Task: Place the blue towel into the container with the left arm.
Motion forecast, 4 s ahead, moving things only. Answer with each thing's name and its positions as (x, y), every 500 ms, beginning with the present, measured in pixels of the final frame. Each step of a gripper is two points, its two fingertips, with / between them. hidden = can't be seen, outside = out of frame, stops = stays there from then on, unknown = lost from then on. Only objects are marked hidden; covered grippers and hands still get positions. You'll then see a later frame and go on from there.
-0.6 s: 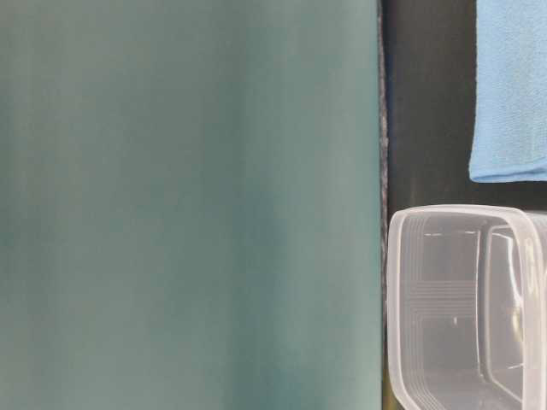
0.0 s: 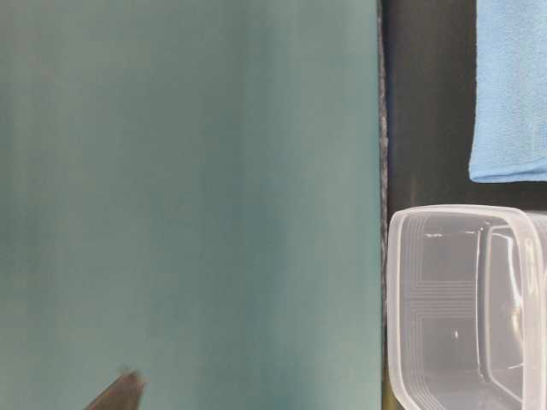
blue towel: (511, 90) (511, 90) (511, 90) (511, 90) (507, 89) (482, 100) (432, 172) (381, 245) (341, 302)
black robot gripper: (132, 371)/(140, 378) (226, 241)/(231, 249) (342, 115)/(345, 124) (515, 29)/(517, 42) (533, 22)/(533, 43) (471, 47)/(473, 55) (415, 139)/(417, 147) (360, 230)/(361, 239) (315, 303)/(317, 312)

